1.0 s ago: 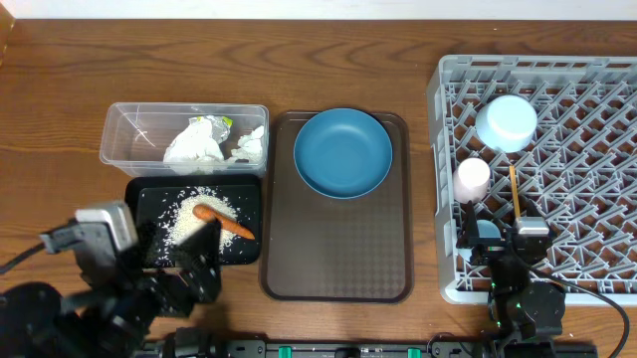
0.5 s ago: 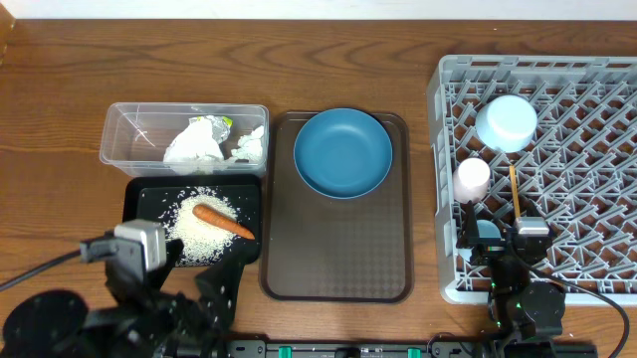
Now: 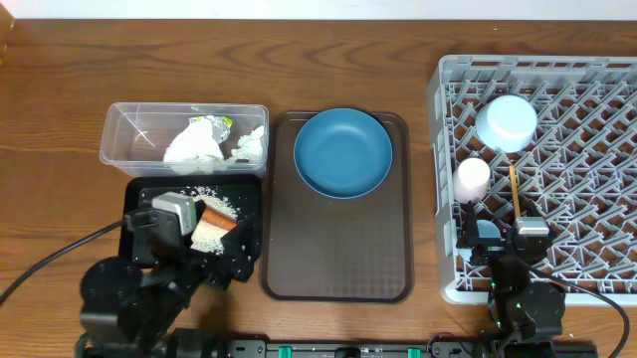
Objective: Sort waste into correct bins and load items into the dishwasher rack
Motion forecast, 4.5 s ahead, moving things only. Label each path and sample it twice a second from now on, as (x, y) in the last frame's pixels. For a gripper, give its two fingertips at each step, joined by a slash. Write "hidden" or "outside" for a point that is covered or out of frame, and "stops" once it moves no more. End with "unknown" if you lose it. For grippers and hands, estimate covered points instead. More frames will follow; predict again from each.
robot's left gripper: (207, 200)/(259, 213) (217, 179)/(265, 199) (220, 191)/(266, 208) (207, 201)/(256, 211) (194, 200)/(246, 209) (194, 200)/(246, 208) (190, 201)/(242, 207) stops

